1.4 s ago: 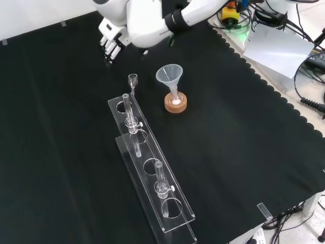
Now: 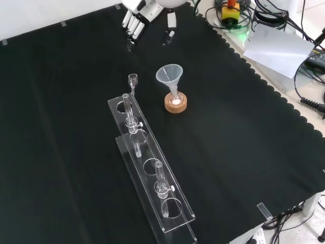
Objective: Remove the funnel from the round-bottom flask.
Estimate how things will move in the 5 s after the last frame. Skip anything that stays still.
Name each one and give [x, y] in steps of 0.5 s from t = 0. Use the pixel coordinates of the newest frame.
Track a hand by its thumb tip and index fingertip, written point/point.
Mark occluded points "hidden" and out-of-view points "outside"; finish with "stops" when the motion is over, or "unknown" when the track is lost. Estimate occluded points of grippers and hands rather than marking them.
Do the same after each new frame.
translucent plastic funnel: [170, 78] [170, 78] [170, 78] [170, 78] [170, 78] [171, 78] [170, 79] [170, 79] [172, 78] [173, 74] [174, 69]
white five-fingered robot hand: [165, 44]/[130, 50] [180, 50]/[139, 58] [184, 58]/[142, 68] [186, 66]/[144, 77] [187, 70]/[146, 82] [190, 71]/[149, 85] [192, 72]/[151, 86] [193, 74]/[153, 88] [193, 75]/[155, 89] [193, 73]/[160, 83] [193, 69]/[162, 76]

